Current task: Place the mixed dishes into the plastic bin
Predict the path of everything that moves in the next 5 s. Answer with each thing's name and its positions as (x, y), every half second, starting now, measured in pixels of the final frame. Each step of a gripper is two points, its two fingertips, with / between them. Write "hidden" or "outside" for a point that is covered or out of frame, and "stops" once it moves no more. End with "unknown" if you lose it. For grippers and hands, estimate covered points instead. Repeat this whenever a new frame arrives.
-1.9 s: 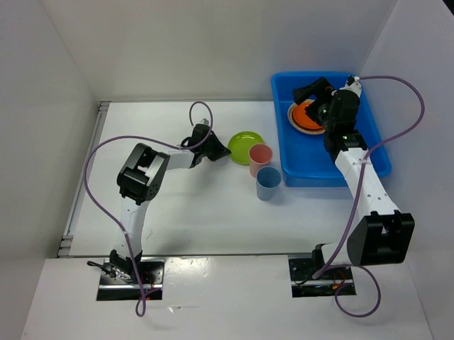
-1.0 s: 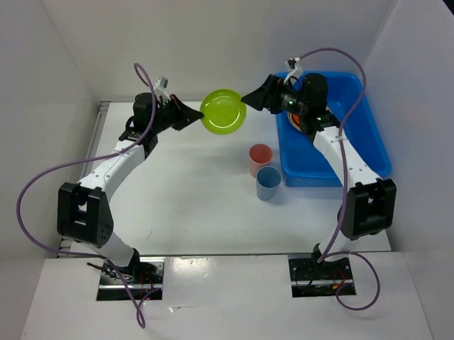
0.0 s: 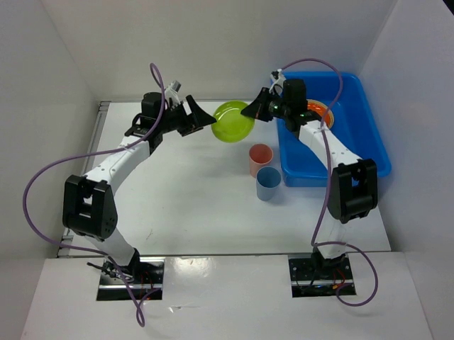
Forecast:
green plate: (233, 121) (289, 103) (305, 109) (308, 112) stops
pink cup: (260, 160) (260, 160) (260, 160) (260, 160) (260, 160) (260, 160) (260, 160) (260, 160) (260, 158) (282, 126) (329, 109)
robot's left gripper: (203, 126)/(215, 120) (200, 146)/(213, 141) (206, 147)/(220, 144) (220, 143)/(239, 144) (233, 148)/(253, 151) (203, 144)/(224, 143) (180, 151)/(199, 145) (174, 153)/(192, 146) (172, 150)/(189, 143) stops
robot's right gripper: (243, 112)/(244, 112) (310, 95)/(310, 96) (317, 114)/(318, 115) (317, 110)/(326, 129) (302, 95)/(317, 111) (254, 118)/(273, 119) (231, 149)/(253, 142) (239, 154)/(258, 148) (249, 157)/(249, 157) (262, 109)/(263, 109) (322, 95)/(323, 95)

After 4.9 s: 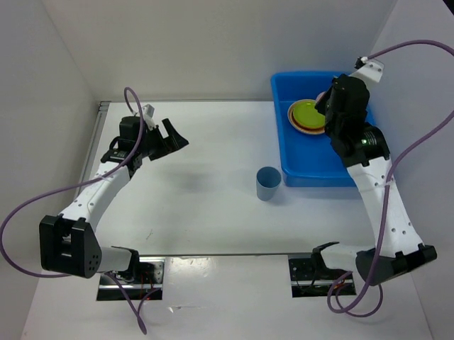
pink cup: (328, 106) (331, 121) (314, 141) (305, 152) (302, 153) (301, 153) (301, 153) (301, 153) (301, 153) hidden (301, 153)
blue cup: (268, 183) (268, 183) (268, 183) (268, 183) (268, 183) (268, 183) (268, 183) (268, 183) (265, 182) (260, 147) (301, 122)
robot's left gripper: (169, 149)/(187, 142) (173, 149)/(191, 142) (175, 150)/(192, 144) (176, 151)/(194, 144) (186, 149)/(204, 145) (194, 153)/(212, 151) (189, 164)/(208, 161) (182, 162)/(202, 158) (181, 163)/(201, 159) (174, 158)/(194, 154) (172, 159)/(191, 155)
robot's right gripper: (327, 94)/(328, 94) (319, 112)/(319, 112) (307, 131)/(307, 132) (297, 147)/(297, 148) (289, 140)/(310, 148) (290, 105)/(313, 112) (239, 161)/(261, 160) (242, 174)/(263, 172) (253, 181)/(255, 181) (248, 151)/(248, 151) (310, 107)/(311, 107)

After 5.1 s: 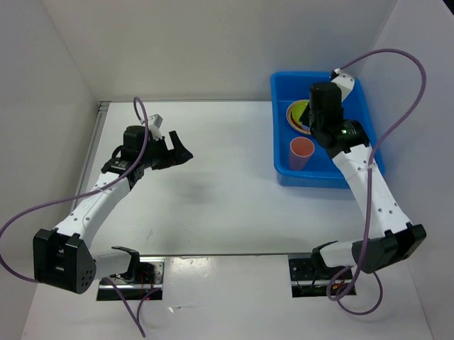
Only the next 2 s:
blue cup: (313, 118) (306, 130) (302, 145) stops
robot's left gripper: (173, 160)/(192, 155) (174, 161)/(193, 156) (175, 162)/(194, 157) (183, 162)/(200, 157) (218, 165)/(233, 161)
robot's right gripper: (310, 113)/(311, 113) (303, 126)/(303, 126) (298, 136)/(298, 136) (285, 128)/(310, 135) (294, 112)/(321, 121)

